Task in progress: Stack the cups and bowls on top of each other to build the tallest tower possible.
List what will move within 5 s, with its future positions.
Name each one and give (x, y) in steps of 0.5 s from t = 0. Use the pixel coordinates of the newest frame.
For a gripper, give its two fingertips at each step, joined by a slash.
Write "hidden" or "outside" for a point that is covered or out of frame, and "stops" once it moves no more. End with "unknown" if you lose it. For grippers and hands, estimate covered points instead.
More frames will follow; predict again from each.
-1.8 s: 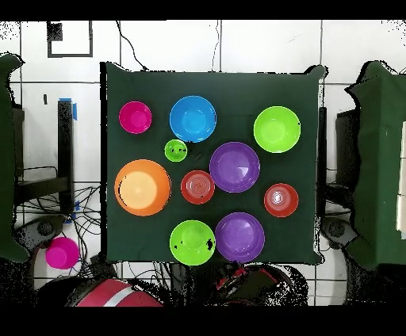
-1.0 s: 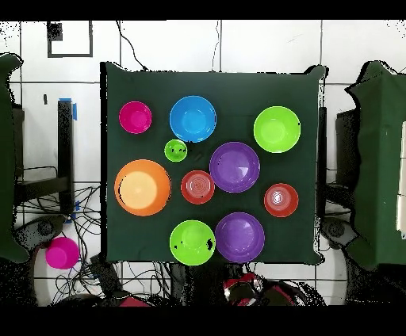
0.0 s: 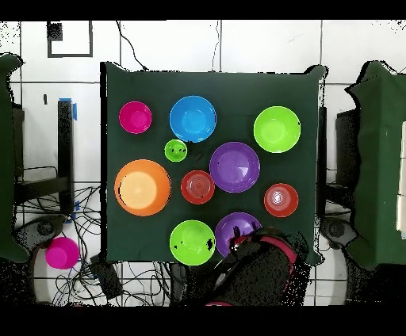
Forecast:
gripper: (239, 226)/(251, 223) (245, 209)/(257, 205) (244, 194)/(255, 188) (240, 178)/(250, 171) (247, 165)/(257, 159) (247, 154)/(257, 147) (249, 150)/(259, 143) (252, 151)/(262, 143) (251, 152)/(261, 145) (248, 151)/(257, 144) (248, 148)/(257, 141)

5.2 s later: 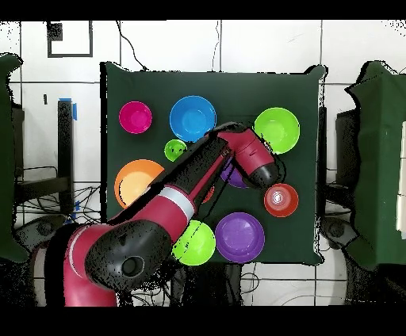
gripper: (249, 148)/(258, 141) (250, 146)/(260, 139) (252, 137)/(262, 129) (253, 131)/(263, 123) (250, 129)/(261, 124) (248, 132)/(259, 128) (248, 133)/(259, 130) (250, 135)/(261, 133) (250, 131)/(262, 128) (247, 124)/(259, 120) (248, 123)/(259, 120)

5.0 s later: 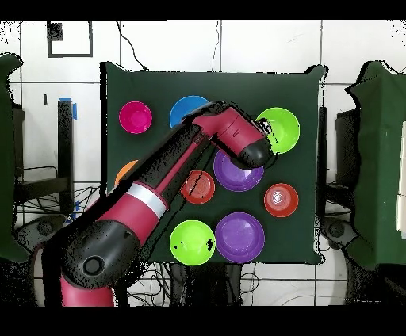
gripper: (248, 123)/(259, 120) (249, 124)/(261, 120) (249, 127)/(261, 123) (249, 135)/(260, 132) (252, 136)/(255, 135) (253, 133)/(253, 133) (251, 130)/(251, 130) (250, 127)/(250, 127) (245, 132)/(245, 132) (249, 133)/(249, 133) (250, 132)/(251, 132)

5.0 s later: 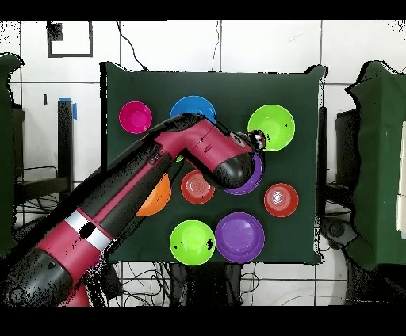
gripper: (250, 132)/(251, 132) (245, 135)/(259, 132) (247, 136)/(261, 134) (248, 141)/(262, 139) (236, 143)/(250, 142) (238, 144)/(252, 144) (241, 147)/(255, 147) (239, 146)/(251, 145) (237, 154)/(249, 150) (234, 147)/(244, 141) (232, 134)/(243, 127)

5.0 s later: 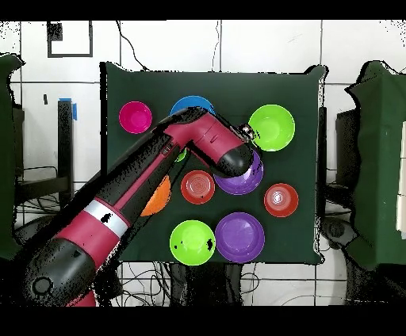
gripper: (232, 134)/(243, 127) (239, 122)/(250, 114) (250, 121)/(261, 115) (250, 132)/(262, 129) (247, 134)/(259, 133) (246, 135)/(258, 134) (235, 135)/(248, 134) (222, 129)/(235, 128) (235, 124)/(249, 124) (243, 131)/(256, 131) (239, 136)/(251, 136)

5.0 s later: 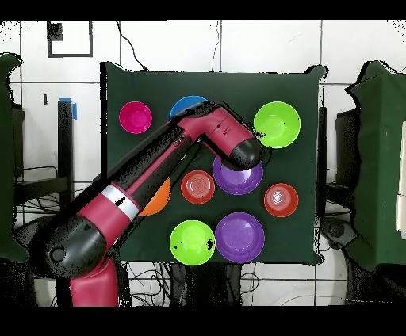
gripper: (239, 136)/(251, 136) (237, 139)/(248, 139) (242, 142)/(254, 142) (248, 139)/(260, 140) (250, 153)/(263, 155) (248, 154)/(261, 155) (244, 147)/(257, 144) (241, 142)/(253, 137) (238, 136)/(250, 131) (235, 133)/(247, 127) (241, 133)/(253, 128)

